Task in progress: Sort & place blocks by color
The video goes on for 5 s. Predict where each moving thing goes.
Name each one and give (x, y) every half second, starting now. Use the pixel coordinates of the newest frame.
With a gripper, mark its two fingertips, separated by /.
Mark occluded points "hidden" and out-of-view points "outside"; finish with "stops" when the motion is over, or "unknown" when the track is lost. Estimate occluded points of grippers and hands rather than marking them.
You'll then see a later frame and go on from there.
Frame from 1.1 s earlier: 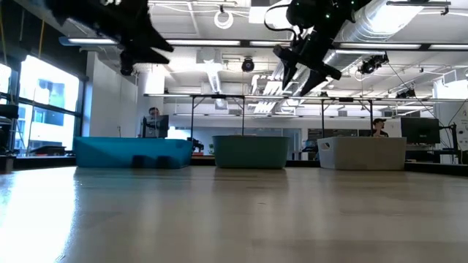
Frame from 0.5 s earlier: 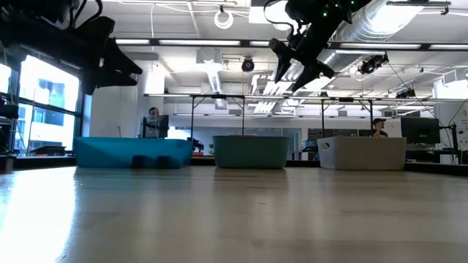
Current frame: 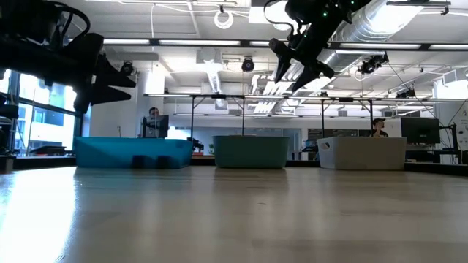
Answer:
robot's left gripper: (132, 96)/(137, 86) (130, 103)/(135, 93) stops
robot's right gripper: (276, 84)/(292, 91) (274, 79)/(289, 85) (300, 38)/(312, 45) (341, 23)/(345, 39) (388, 18)/(374, 42) (407, 15)/(381, 42) (387, 47)/(368, 71) (386, 45)/(369, 74) stops

